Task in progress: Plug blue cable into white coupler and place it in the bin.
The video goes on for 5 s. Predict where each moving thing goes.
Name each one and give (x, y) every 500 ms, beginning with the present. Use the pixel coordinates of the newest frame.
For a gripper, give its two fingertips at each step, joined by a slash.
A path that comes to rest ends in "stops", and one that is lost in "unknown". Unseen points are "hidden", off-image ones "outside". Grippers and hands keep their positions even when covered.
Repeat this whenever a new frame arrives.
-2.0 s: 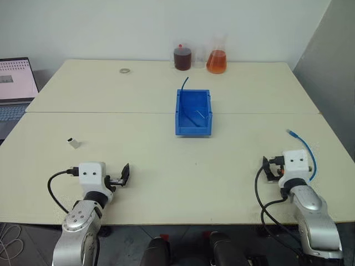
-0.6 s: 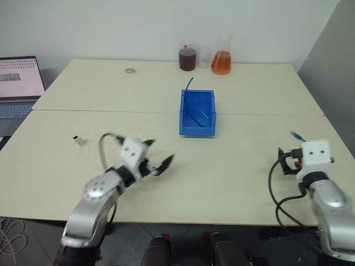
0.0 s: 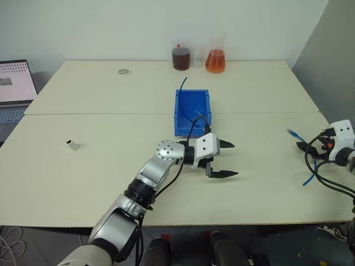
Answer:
blue network cable: (310, 154) (310, 154) (306, 160) (242, 163) (199, 168) (192, 168) (192, 168) (192, 169) (194, 167) (242, 116) (257, 110)
left gripper: (235, 146)/(239, 173) (226, 151)/(230, 177) (213, 143)/(217, 170) (159, 157)/(173, 179) (126, 184)/(150, 194) (132, 173)/(150, 186) (152, 155)/(158, 175) (155, 159)/(157, 174) (155, 164)/(156, 169) (190, 132)/(191, 136) (205, 132)/(205, 137)
right gripper: (296, 142)/(316, 135) (296, 146)/(305, 143) (293, 151)/(296, 149) (224, 154)/(225, 150) (180, 168)/(182, 158) (184, 172)/(189, 154) (205, 166)/(213, 148) (209, 163)/(219, 145) (209, 160)/(219, 143) (202, 140)/(209, 124) (201, 139)/(209, 128)

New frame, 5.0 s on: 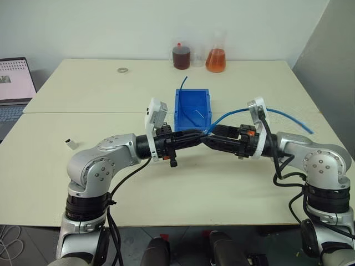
blue network cable: (257, 110) (262, 112) (260, 112) (256, 111) (253, 103) (242, 104) (244, 104) (248, 105) (249, 106) (244, 113) (239, 120)
white coupler: (71, 144) (71, 144) (71, 144) (71, 144) (71, 144) (78, 141) (76, 142) hidden hidden hidden hidden
left gripper: (205, 132)/(205, 137) (206, 135)/(208, 139) (206, 134)/(209, 139) (196, 132)/(204, 141) (138, 143)/(158, 153) (59, 162)/(91, 157) (63, 147)/(89, 140) (68, 143)/(84, 135) (80, 143)/(86, 141) (124, 152)/(129, 155) (167, 161)/(171, 168)
right gripper: (201, 139)/(209, 128) (203, 134)/(206, 126) (205, 129)/(206, 126) (204, 129)/(204, 127) (204, 121)/(205, 118) (195, 123)/(196, 121) (197, 124)/(197, 122) (199, 125)/(200, 122) (200, 126)/(201, 124) (197, 138)/(198, 134) (193, 149)/(194, 145)

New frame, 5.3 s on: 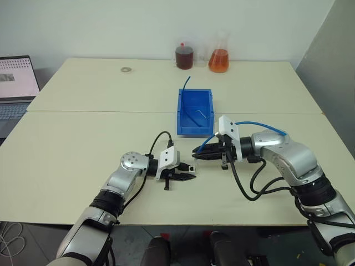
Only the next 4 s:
blue network cable: (236, 125) (229, 134) (228, 136) (226, 137) (224, 138) (224, 138) (226, 99) (210, 98) (207, 103)
white coupler: (191, 170) (193, 170) (193, 170) (192, 171) (191, 171) (190, 171) (190, 128) (194, 123) (197, 124)
left gripper: (194, 167)/(196, 177) (195, 166)/(198, 176) (195, 166)/(198, 176) (193, 165)/(196, 176) (190, 162)/(194, 176) (181, 156)/(186, 174) (158, 129)/(174, 144) (147, 119)/(169, 131) (150, 117)/(172, 130)
right gripper: (191, 156)/(192, 151) (189, 163)/(190, 158) (189, 164)/(190, 160) (188, 164)/(189, 160) (187, 165)/(188, 160) (187, 164)/(188, 160) (191, 120)/(191, 116) (192, 102)/(200, 98) (212, 101)/(229, 93)

